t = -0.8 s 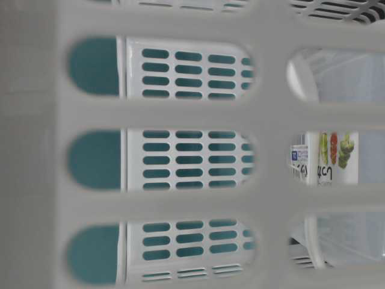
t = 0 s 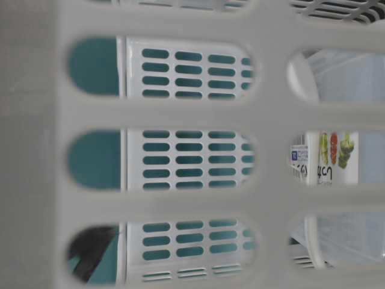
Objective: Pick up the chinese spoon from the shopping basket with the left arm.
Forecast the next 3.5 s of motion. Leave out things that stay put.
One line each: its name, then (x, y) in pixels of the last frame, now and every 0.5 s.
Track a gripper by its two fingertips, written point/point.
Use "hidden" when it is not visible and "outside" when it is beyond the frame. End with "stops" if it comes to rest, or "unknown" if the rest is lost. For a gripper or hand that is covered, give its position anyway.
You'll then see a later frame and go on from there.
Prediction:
white chinese spoon: (312, 159) (312, 159) (312, 159) (313, 159) (277, 157) (160, 159) (94, 161) (85, 161)
black robot gripper: (122, 232)/(117, 225) (190, 197)/(199, 216) (282, 176)/(265, 208) (335, 174)/(320, 195) (290, 170)/(286, 185) (172, 182)/(168, 193) (106, 173)/(108, 185) (96, 171)/(100, 183)

